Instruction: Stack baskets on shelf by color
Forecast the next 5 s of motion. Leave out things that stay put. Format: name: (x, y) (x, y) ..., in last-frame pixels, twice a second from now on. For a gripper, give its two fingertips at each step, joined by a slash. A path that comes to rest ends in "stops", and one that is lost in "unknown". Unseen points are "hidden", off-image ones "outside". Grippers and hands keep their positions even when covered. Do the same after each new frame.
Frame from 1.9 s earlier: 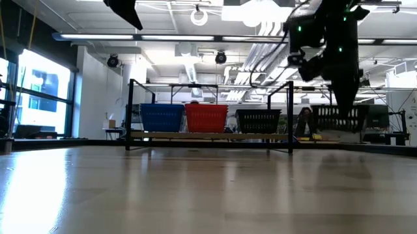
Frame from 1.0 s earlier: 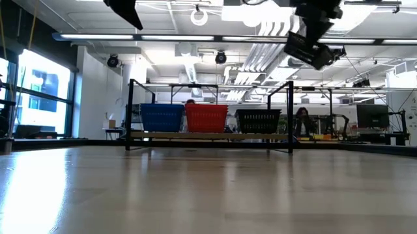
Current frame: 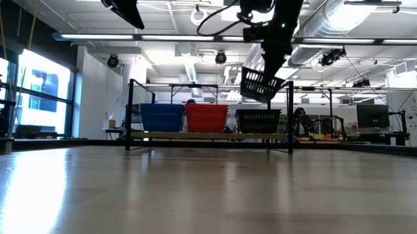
black plastic basket: (261, 85) (259, 96) (259, 102) (258, 107) (258, 109) (258, 112) (259, 120) stops
robot's right gripper: (264, 85)/(264, 85) (265, 101)/(265, 101) (264, 102)/(264, 102) (266, 102)/(265, 100) (257, 96)/(257, 95) (247, 97)/(248, 97) (238, 88)/(240, 89) (205, 72)/(209, 75) (198, 46)/(202, 49) (202, 80)/(207, 83) (205, 101)/(210, 103)

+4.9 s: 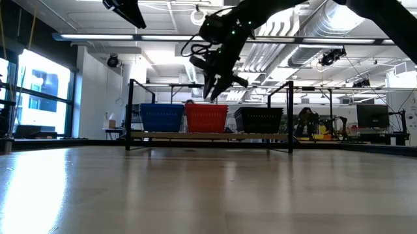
robot's left gripper: (141, 27)/(145, 28) (141, 27)/(145, 28) (141, 27)/(145, 28) (143, 27)/(146, 27) (132, 42)/(134, 38) (125, 56)/(127, 52) (114, 65)/(115, 60) (107, 68)/(108, 62) (107, 67)/(107, 59) stops
robot's right gripper: (204, 97)/(209, 99) (211, 108)/(216, 109) (217, 112)/(222, 113) (216, 100)/(221, 101) (222, 69)/(226, 69) (246, 38)/(250, 39) (271, 18)/(275, 21) (303, 9)/(306, 14) (330, 8)/(331, 14) (348, 10)/(345, 17) (329, 47)/(326, 53)

